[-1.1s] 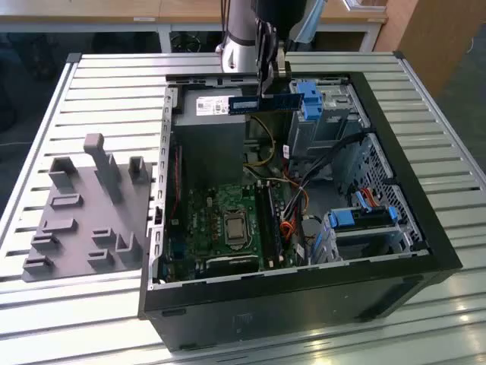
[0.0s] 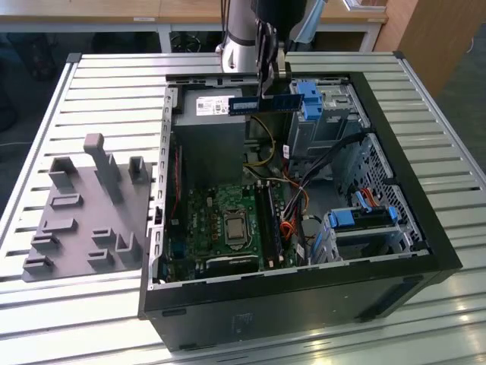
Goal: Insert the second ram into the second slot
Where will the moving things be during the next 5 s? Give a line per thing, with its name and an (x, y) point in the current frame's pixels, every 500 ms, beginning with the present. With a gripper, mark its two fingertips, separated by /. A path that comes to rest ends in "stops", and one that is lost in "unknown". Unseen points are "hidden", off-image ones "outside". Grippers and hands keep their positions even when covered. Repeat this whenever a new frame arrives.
blue RAM stick: (266, 104) (266, 105) (266, 106) (266, 107) (266, 108) (267, 110) (267, 112) (268, 114) (268, 116) stops
black robot gripper: (266, 109)/(265, 105) (266, 110)/(265, 106) (266, 111)/(265, 107) (266, 112)/(266, 108) (266, 113)/(266, 109) (267, 114)/(266, 111) (267, 116)/(266, 113) (268, 118)/(267, 115) (268, 120)/(267, 117) stops

